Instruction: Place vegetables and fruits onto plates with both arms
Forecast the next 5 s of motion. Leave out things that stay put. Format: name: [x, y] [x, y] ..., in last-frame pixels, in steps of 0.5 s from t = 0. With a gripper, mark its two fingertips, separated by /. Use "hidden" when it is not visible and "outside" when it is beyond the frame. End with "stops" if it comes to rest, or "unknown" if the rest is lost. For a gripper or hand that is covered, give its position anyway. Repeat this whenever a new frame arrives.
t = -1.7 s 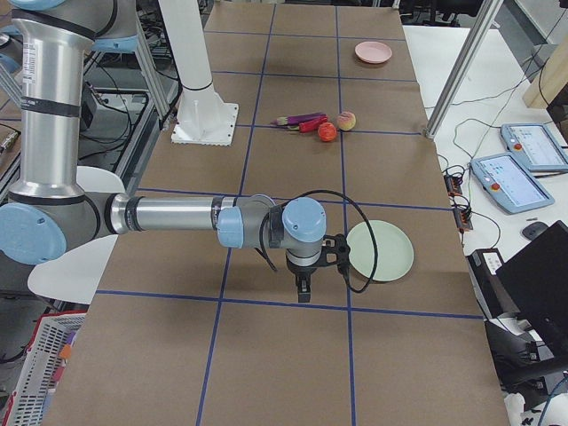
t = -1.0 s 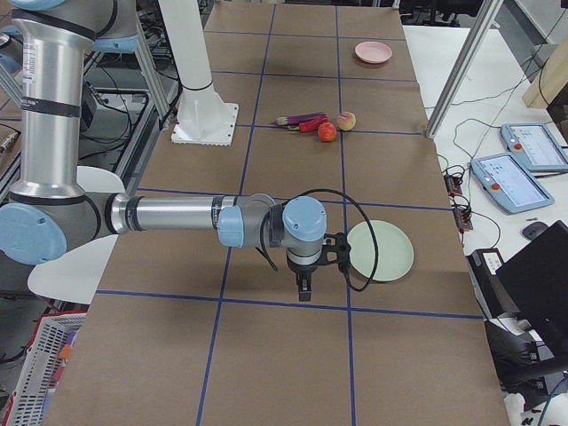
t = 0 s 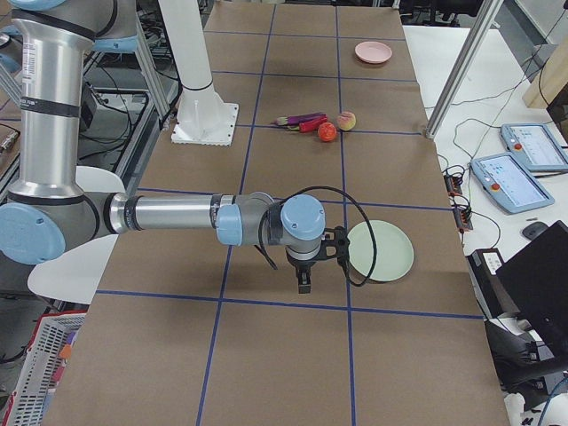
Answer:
purple eggplant: [299, 119] [299, 119] [299, 119] [299, 119] [299, 119] [299, 119] [299, 119] [302, 115] [305, 111] [309, 106] [322, 87]
robot's left gripper: outside/[335, 7] [341, 16]/[335, 23] [329, 41]/[327, 47] [311, 70]/[311, 79] [302, 93]/[302, 103] [301, 106]/[301, 118] [296, 112]/[296, 122] [291, 117]/[290, 125] [288, 119]/[288, 125] [297, 108]/[298, 112] [311, 90]/[312, 94]
robot's right gripper: [301, 253]/[304, 284] [303, 250]/[306, 281] [305, 247]/[309, 278] [301, 251]/[304, 283] [307, 246]/[311, 277] [318, 234]/[323, 265] [324, 225]/[327, 256] [329, 216]/[332, 247] [335, 204]/[337, 235] [346, 172]/[347, 200] [351, 142]/[350, 167]

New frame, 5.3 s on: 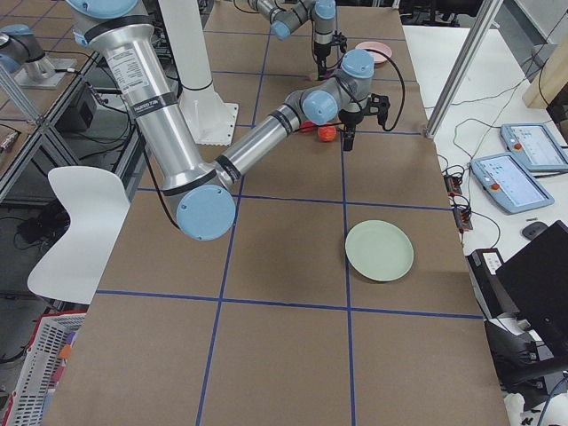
purple eggplant: [331, 75] [344, 59] [355, 47] [358, 44] [361, 41] [362, 39] [362, 39] [363, 40] [368, 42] [374, 44] [373, 48]
red pomegranate: [327, 132] [327, 132] [327, 132] [327, 132] [327, 132] [327, 132] [327, 132] [327, 129] [333, 119] [340, 109] [353, 111]
robot's left gripper: [320, 76]/[320, 81] [333, 59]/[333, 64] [343, 47]/[343, 51] [347, 44]/[346, 48] [349, 41]/[348, 45] [349, 41]/[348, 45] [349, 41]/[348, 45] [349, 41]/[349, 45] [355, 41]/[354, 46] [361, 44]/[360, 48] [364, 43]/[362, 49]
robot's right gripper: [349, 128]/[347, 150] [342, 116]/[340, 134] [336, 111]/[334, 127] [332, 114]/[330, 130] [333, 121]/[332, 136] [333, 120]/[332, 135] [330, 125]/[329, 139] [330, 123]/[329, 135] [334, 110]/[332, 123] [344, 103]/[342, 117] [354, 103]/[351, 117]

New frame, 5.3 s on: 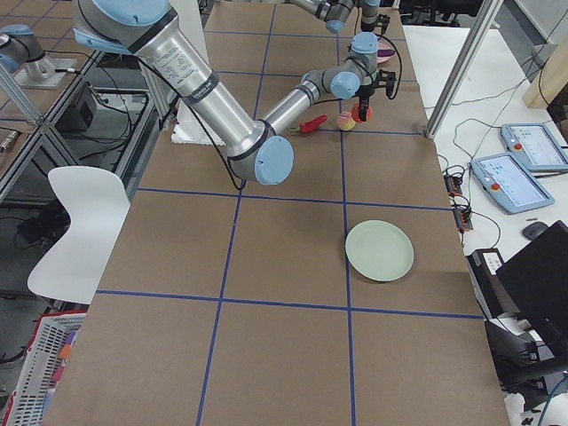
red pomegranate: [361, 113] [376, 135] [391, 156] [400, 180] [393, 206] [386, 233] [384, 235] [383, 232] [383, 230] [383, 232] [384, 234]
robot's left gripper: [367, 39]/[362, 51] [370, 37]/[366, 49] [365, 36]/[363, 46] [341, 48]/[344, 57] [323, 64]/[327, 74] [315, 72]/[319, 82] [314, 73]/[318, 83] [304, 82]/[308, 93] [292, 96]/[296, 108] [297, 113]/[303, 125] [304, 119]/[310, 130]
robot's right gripper: [365, 106]/[363, 120] [386, 120]/[387, 135] [398, 141]/[401, 157] [407, 171]/[415, 187] [403, 205]/[412, 220] [388, 226]/[397, 241] [382, 231]/[391, 246] [382, 221]/[392, 237] [381, 215]/[391, 234] [385, 206]/[394, 227] [388, 200]/[397, 223]

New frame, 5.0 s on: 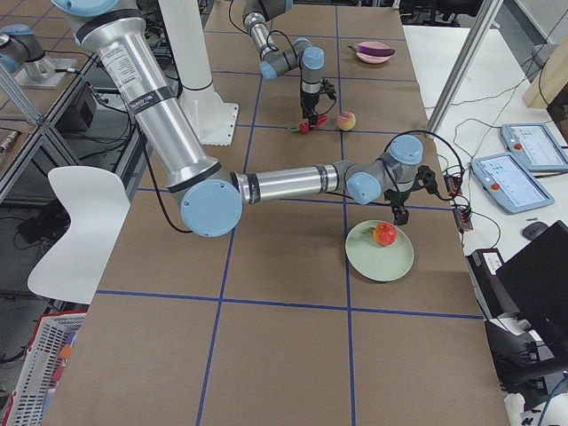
red chili pepper: [311, 124] [314, 121] [317, 118] [323, 110] [335, 85] [348, 61] [357, 40] [364, 23] [366, 17] stops
robot's left gripper: [304, 119]/[310, 130] [309, 120]/[314, 130] [314, 123]/[317, 128] [325, 111]/[328, 114] [334, 89]/[336, 93] [351, 65]/[352, 68] [362, 36]/[362, 40] [368, 22]/[367, 26] [371, 18]/[371, 22] stops
robot's right gripper: [388, 200]/[397, 223] [388, 199]/[397, 221] [388, 197]/[397, 220] [384, 170]/[390, 193] [373, 140]/[374, 161] [364, 123]/[364, 143] [359, 112]/[357, 130] [351, 106]/[351, 122] [346, 105]/[348, 120] [345, 106]/[348, 120] [346, 111]/[349, 124]

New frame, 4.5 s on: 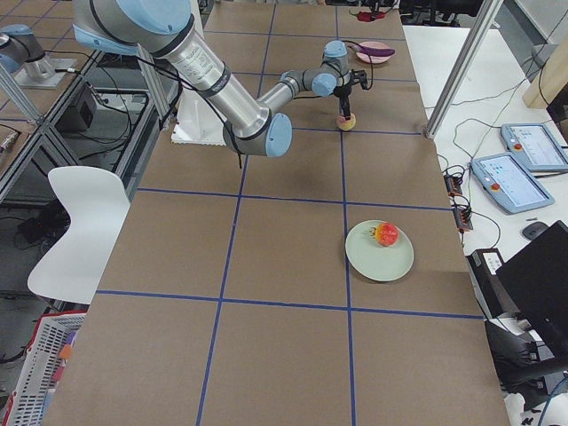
red chili pepper: [367, 16] [367, 16] [368, 15] [368, 16] [369, 21] [370, 26] [371, 32] [373, 41] hidden hidden [372, 46]
yellow-pink peach: [346, 121] [346, 121] [346, 121] [347, 118] [351, 109] [355, 100] [359, 93] [364, 88] [373, 93] [384, 101] [402, 143]
robot's left gripper: [372, 18]/[371, 22] [371, 18]/[371, 21] [371, 17]/[371, 21] [372, 17]/[371, 20] [373, 15]/[372, 19] [374, 23]/[373, 27] [373, 36]/[371, 40] [373, 40]/[372, 44] [378, 36]/[374, 47] [384, 31]/[380, 45] [385, 28]/[381, 42]
robot's right gripper: [345, 105]/[348, 119] [346, 111]/[349, 124] [346, 111]/[350, 124] [345, 114]/[349, 126] [347, 106]/[350, 118] [353, 93]/[356, 106] [359, 87]/[361, 100] [363, 81]/[366, 96] [370, 80]/[372, 95] [383, 94]/[386, 109] [399, 134]/[408, 149]

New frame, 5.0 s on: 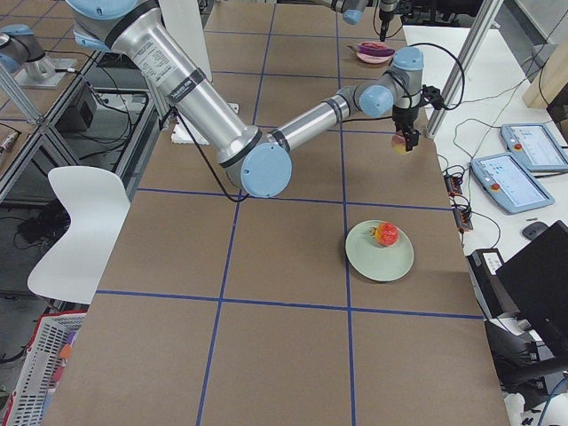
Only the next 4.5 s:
yellow-pink peach: [402, 143] [398, 190] [393, 237] [384, 248] [375, 255] [370, 259] stops
robot's left gripper: [385, 28]/[381, 42] [386, 25]/[382, 39] [386, 25]/[383, 39] [386, 24]/[383, 39] [386, 24]/[383, 39] [386, 24]/[383, 38] [386, 19]/[383, 32] [378, 2]/[373, 11] outside outside
robot's right gripper: [399, 133]/[408, 148] [401, 187]/[416, 203] [387, 230]/[403, 248] [374, 240]/[389, 258] [369, 242]/[384, 260] [375, 233]/[391, 253] [382, 202]/[396, 225] [366, 193]/[378, 219] [334, 223]/[344, 254] [299, 259]/[305, 292]

